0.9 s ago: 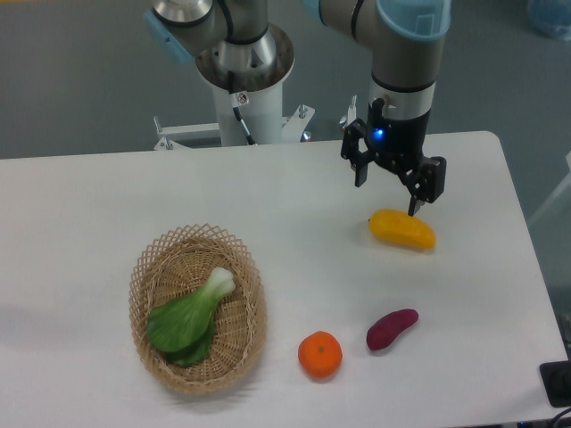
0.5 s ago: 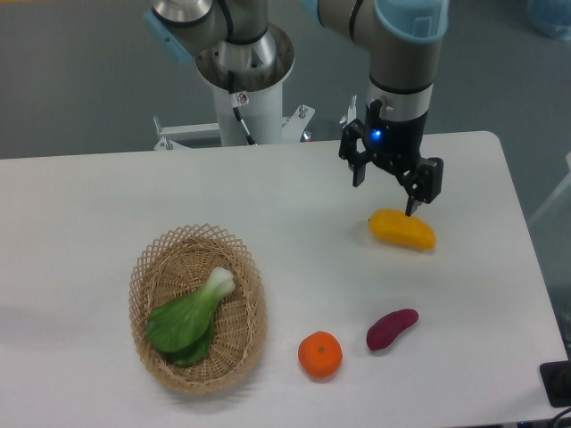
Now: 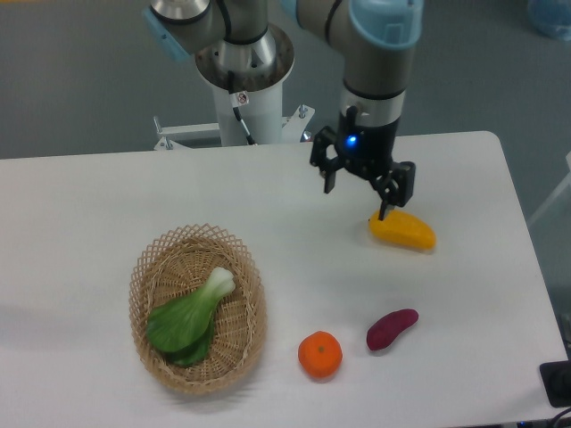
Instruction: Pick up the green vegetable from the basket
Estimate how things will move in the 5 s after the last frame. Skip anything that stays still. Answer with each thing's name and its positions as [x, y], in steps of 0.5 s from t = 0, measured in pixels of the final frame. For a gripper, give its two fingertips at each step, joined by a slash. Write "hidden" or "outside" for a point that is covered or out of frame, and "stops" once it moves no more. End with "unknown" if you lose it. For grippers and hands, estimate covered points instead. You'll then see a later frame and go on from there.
green bok choy: [189, 319] [189, 319] [189, 319] [189, 319] [189, 319] [189, 319] [189, 319] [188, 321] [189, 326] [227, 319] [297, 292]
gripper: [383, 214]/[332, 190] [322, 235]/[272, 213] [263, 269]/[220, 244] [234, 289]/[198, 263] [228, 296]/[192, 271] [228, 298]/[190, 275] [226, 301]/[193, 280] [218, 299]/[201, 288] [216, 300]/[201, 291] [254, 296]/[238, 286] [331, 268]/[311, 257]

